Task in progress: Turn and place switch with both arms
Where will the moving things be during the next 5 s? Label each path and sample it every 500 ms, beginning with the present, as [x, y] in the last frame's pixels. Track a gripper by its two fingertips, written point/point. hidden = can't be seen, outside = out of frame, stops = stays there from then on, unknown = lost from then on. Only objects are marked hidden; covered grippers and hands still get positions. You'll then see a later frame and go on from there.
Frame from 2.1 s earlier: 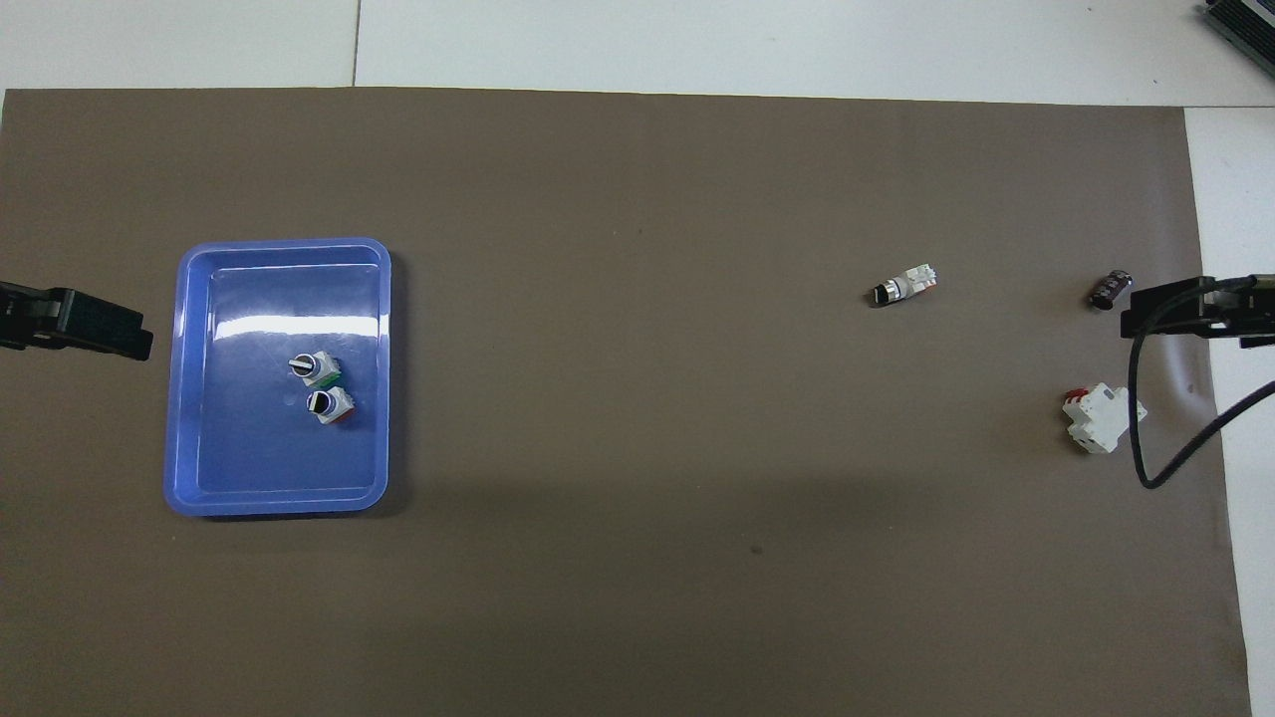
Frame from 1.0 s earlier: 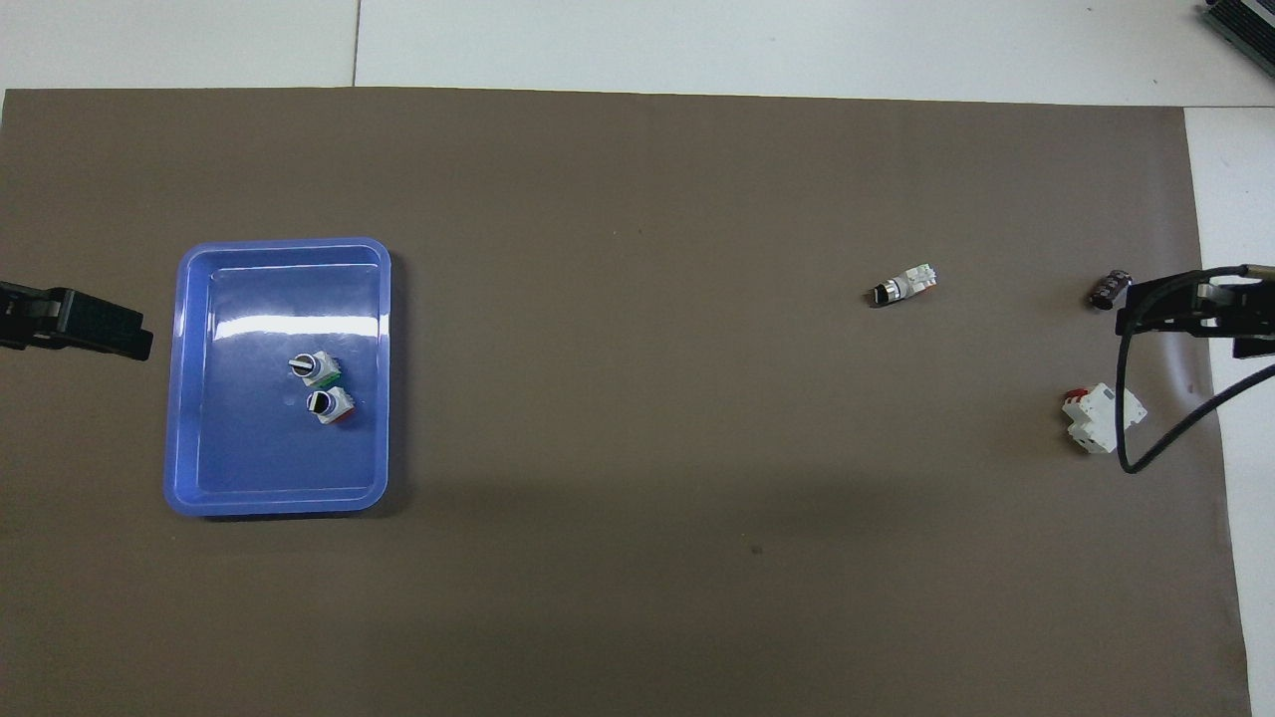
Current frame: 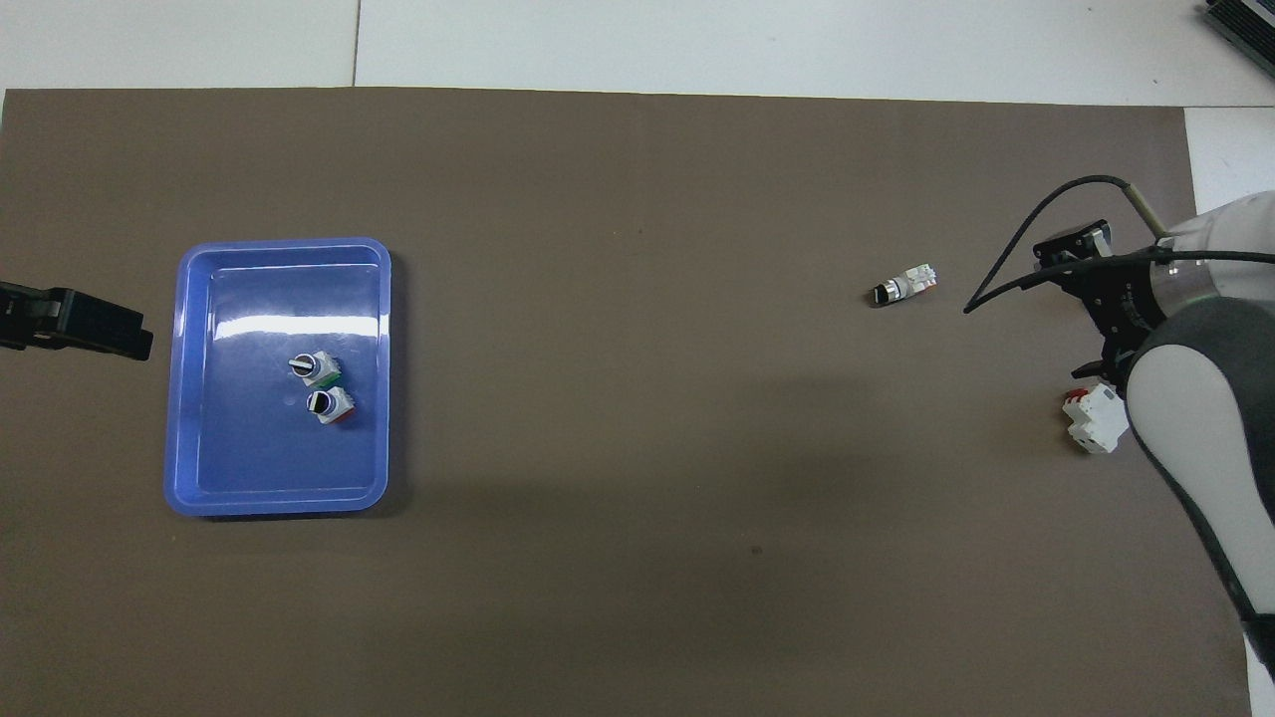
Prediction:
white selector switch with black knob: [904, 285] [904, 285] [904, 285] [904, 285] [905, 285] [906, 289] [902, 290] [812, 311] [653, 333] [558, 349] [526, 378]
robot's left gripper: [135, 345]/[20, 334] [135, 345]/[20, 334] [135, 345]/[20, 334] [135, 345]/[20, 334] [135, 345]/[20, 334] [135, 345]/[20, 334] [135, 345]/[20, 334] [135, 345]/[20, 334] [146, 359]/[31, 346] [220, 354]/[115, 329] [330, 378]/[270, 357]
robot's right gripper: [1066, 374]/[1019, 294] [1007, 361]/[971, 284] [956, 328]/[933, 259] [931, 324]/[912, 258] [913, 326]/[894, 263] [903, 308]/[895, 284] [897, 312]/[887, 286] [779, 338]/[770, 302] [590, 372]/[582, 331] [540, 384]/[535, 341] [513, 410]/[507, 367]

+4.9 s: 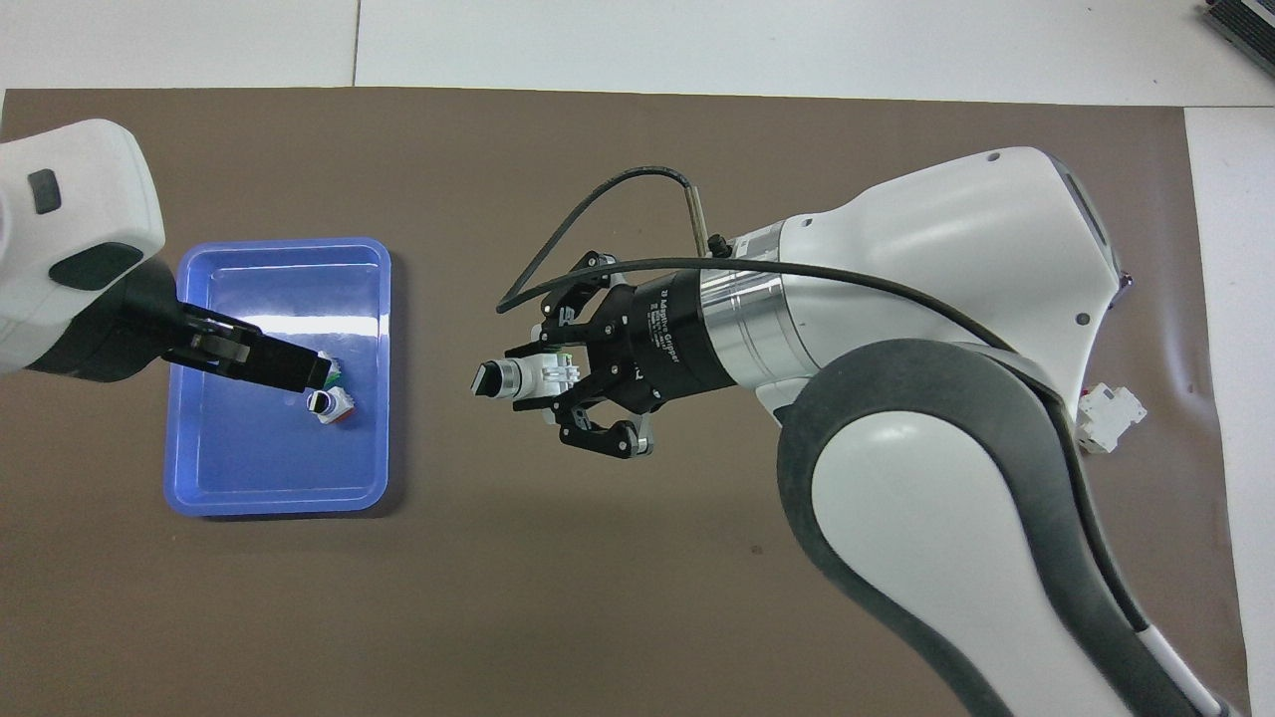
white selector switch with black knob: [528, 376] [514, 390] [514, 390] [514, 390] [514, 390] [514, 390] [514, 390] [514, 390] [514, 390] [515, 393] [518, 400]
robot's left gripper: [321, 377]/[251, 353] [374, 397]/[331, 377] [438, 422]/[391, 394] [487, 413]/[447, 391] [475, 426]/[445, 409] [467, 418]/[441, 404] [464, 394]/[440, 381] [466, 398]/[441, 386] [467, 404]/[446, 393] [465, 405]/[457, 400] [470, 412]/[462, 410]

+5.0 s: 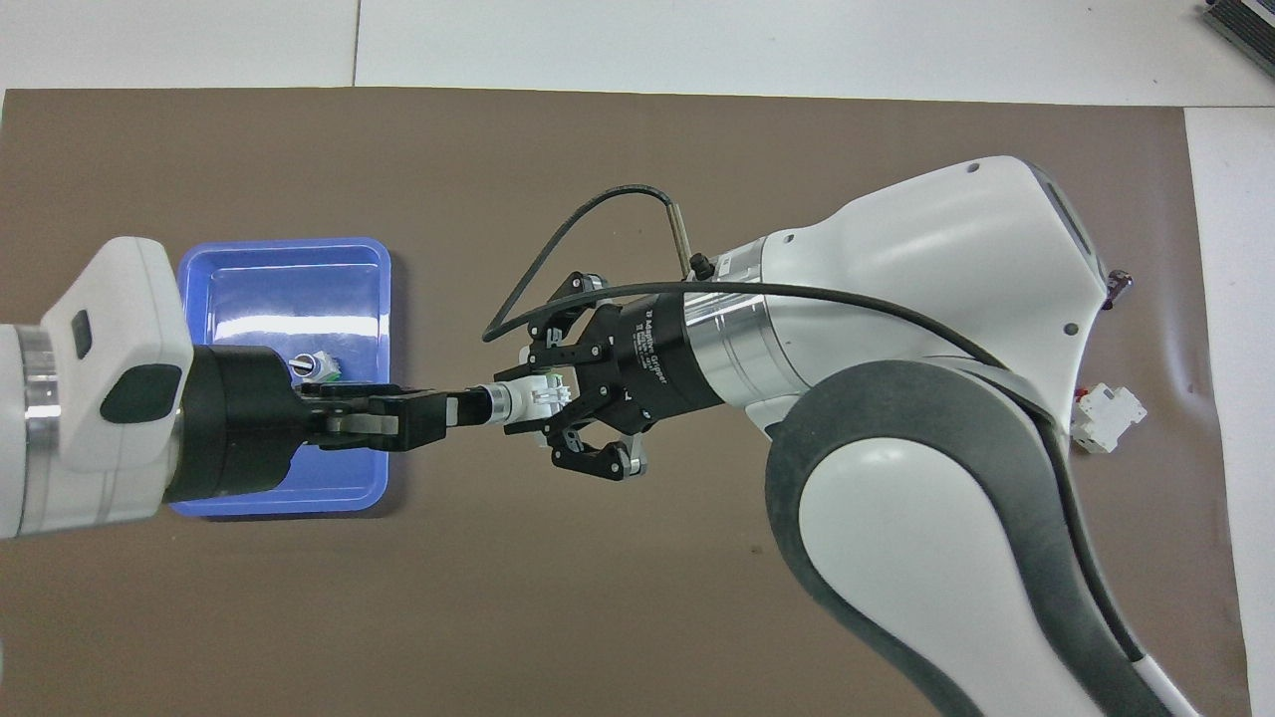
white selector switch with black knob: [518, 400] [524, 402] [534, 386] [535, 384] [536, 380] [536, 380] [535, 378] [534, 374] [534, 374] [528, 397] [476, 428]
robot's left gripper: [470, 412]/[462, 410] [476, 411]/[469, 418] [488, 392]/[484, 404] [490, 388]/[489, 402] [489, 382]/[490, 397] [489, 382]/[490, 397] [488, 379]/[489, 394] [486, 372]/[487, 387] [486, 373]/[488, 388] [490, 395]/[489, 409] [454, 446]/[448, 455]
robot's right gripper: [506, 430]/[499, 386] [510, 434]/[502, 389] [513, 419]/[506, 375] [514, 419]/[506, 375] [513, 415]/[506, 371] [513, 415]/[506, 371] [514, 419]/[506, 370] [568, 459]/[542, 341] [705, 438]/[659, 323] [922, 338]/[834, 281] [1099, 308]/[991, 289]

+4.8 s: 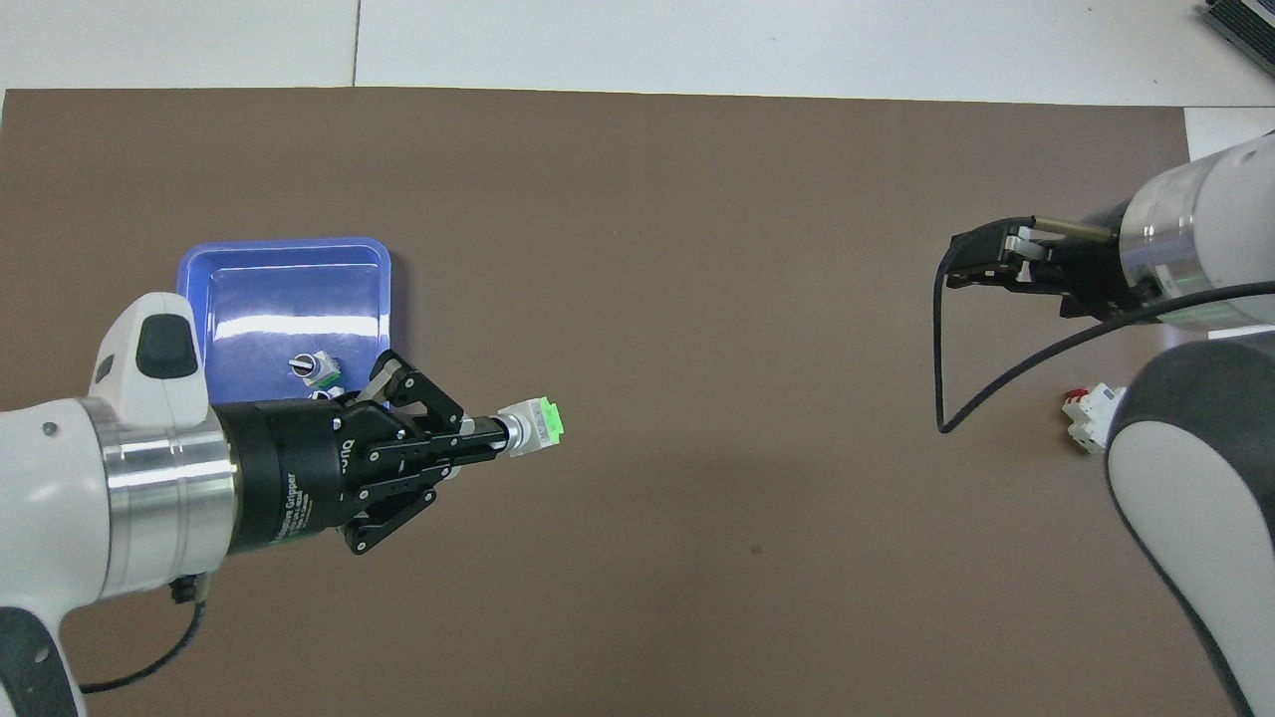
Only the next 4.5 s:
white selector switch with black knob: [520, 426] [418, 430] [333, 432] [254, 432] [265, 420] [283, 418] stops
robot's left gripper: [484, 432]/[480, 443] [385, 440]/[377, 446] [275, 444]/[265, 444] [208, 438]/[200, 435] [242, 417]/[235, 413] [260, 417]/[240, 406] [272, 380]/[203, 346] [227, 372]/[138, 347] [161, 326]/[58, 297] [130, 339]/[21, 309]
robot's right gripper: [1039, 310]/[938, 279] [1176, 307]/[1064, 293] [1252, 323]/[1137, 312] [1225, 337]/[1114, 323] [1214, 337]/[1102, 324] stops

